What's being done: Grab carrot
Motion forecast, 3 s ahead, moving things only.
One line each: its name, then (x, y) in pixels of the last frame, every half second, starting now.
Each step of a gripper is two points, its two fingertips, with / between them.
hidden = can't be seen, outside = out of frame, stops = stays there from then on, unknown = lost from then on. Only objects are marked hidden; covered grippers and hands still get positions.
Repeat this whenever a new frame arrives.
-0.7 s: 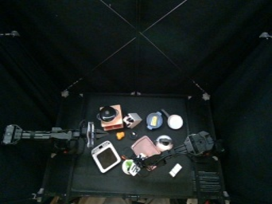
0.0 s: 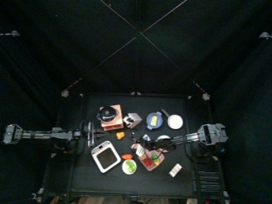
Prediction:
left gripper: (109, 135)/(109, 134) (113, 140)/(113, 139) (123, 148)/(123, 146) (124, 160)/(126, 152) (126, 161)/(127, 153) stops
right gripper: (131, 149)/(133, 147) (136, 143)/(136, 141) (146, 140)/(147, 139) (149, 142)/(149, 141) (149, 142)/(149, 141) (150, 141)/(150, 140) (152, 140)/(152, 139)

